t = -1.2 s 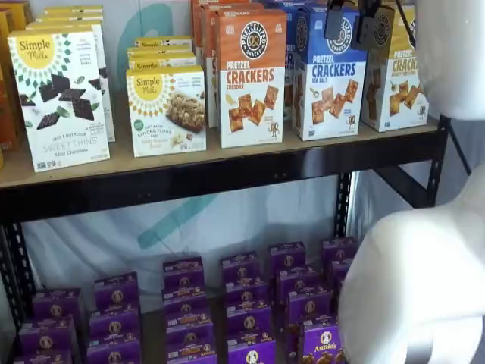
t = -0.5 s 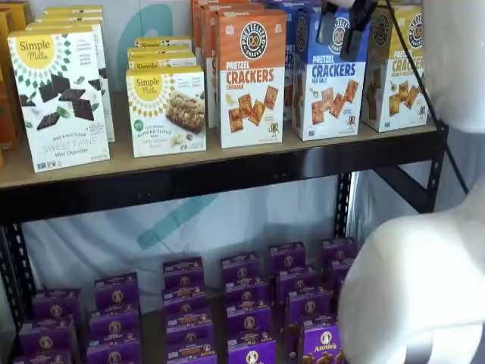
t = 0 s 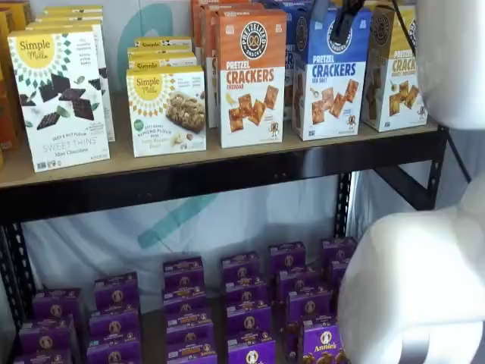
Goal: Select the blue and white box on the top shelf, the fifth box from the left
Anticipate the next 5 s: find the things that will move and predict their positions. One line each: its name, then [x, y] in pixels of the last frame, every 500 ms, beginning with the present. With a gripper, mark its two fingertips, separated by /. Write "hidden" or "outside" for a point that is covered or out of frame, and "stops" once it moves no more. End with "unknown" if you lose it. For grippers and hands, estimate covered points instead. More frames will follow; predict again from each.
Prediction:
black two-finger gripper: [318, 23]/[338, 44] [315, 13]/[332, 34] [313, 3]/[326, 25] [314, 2]/[324, 23] [319, 7]/[329, 28] [325, 14]/[336, 34] [327, 20]/[339, 41] [327, 24]/[338, 44] [327, 30]/[334, 46] stops

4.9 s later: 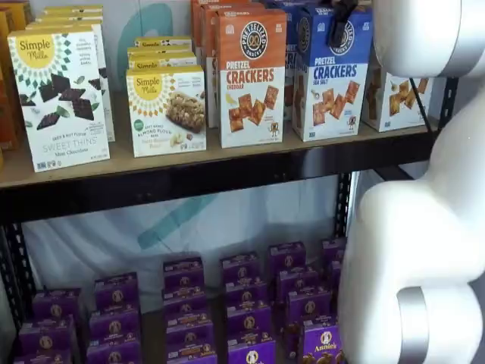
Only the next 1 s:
blue and white pretzel crackers box: [332, 73] [335, 73] [348, 75]
black two-finger gripper: [327, 30]/[334, 46] [331, 29]/[339, 44] [343, 30]/[351, 45]

